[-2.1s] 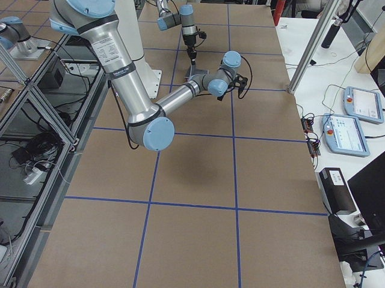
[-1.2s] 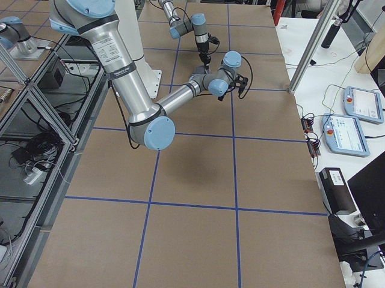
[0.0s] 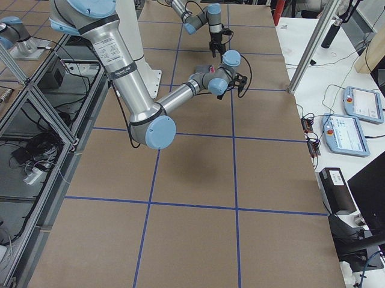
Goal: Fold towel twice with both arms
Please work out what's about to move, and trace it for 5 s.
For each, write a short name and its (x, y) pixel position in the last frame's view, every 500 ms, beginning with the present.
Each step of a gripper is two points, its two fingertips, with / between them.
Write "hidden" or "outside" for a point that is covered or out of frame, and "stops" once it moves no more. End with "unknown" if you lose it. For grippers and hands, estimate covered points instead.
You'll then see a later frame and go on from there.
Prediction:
grey and pink towel: (205, 73) (205, 73) (205, 73) (205, 73) (205, 73) (205, 73) (205, 73) (206, 73) (207, 73) (209, 74) (213, 76)
robot's left gripper: (216, 55)/(223, 58) (222, 47)/(229, 50) (223, 46)/(230, 48) (224, 45)/(231, 47) stops
robot's right gripper: (226, 84)/(220, 97) (220, 77)/(216, 89) (214, 69)/(214, 82) (212, 66)/(214, 78) (211, 66)/(213, 76) (211, 70)/(212, 76) (210, 72)/(211, 77) (209, 73)/(211, 77) (211, 75)/(211, 75) (216, 74)/(216, 74) (222, 78)/(222, 78)

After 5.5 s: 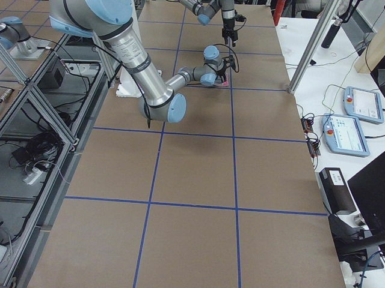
robot's left gripper: (226, 44)/(233, 46) (229, 39)/(236, 41) (236, 17)/(239, 21) outside/(236, 4) outside outside outside outside stops
robot's right gripper: (225, 78)/(225, 79) (231, 69)/(233, 80) (249, 87)/(253, 100) (254, 128)/(261, 141) (246, 156)/(252, 173) (236, 170)/(238, 189) (230, 164)/(229, 185) (218, 171)/(216, 192) (206, 177)/(204, 198) stops

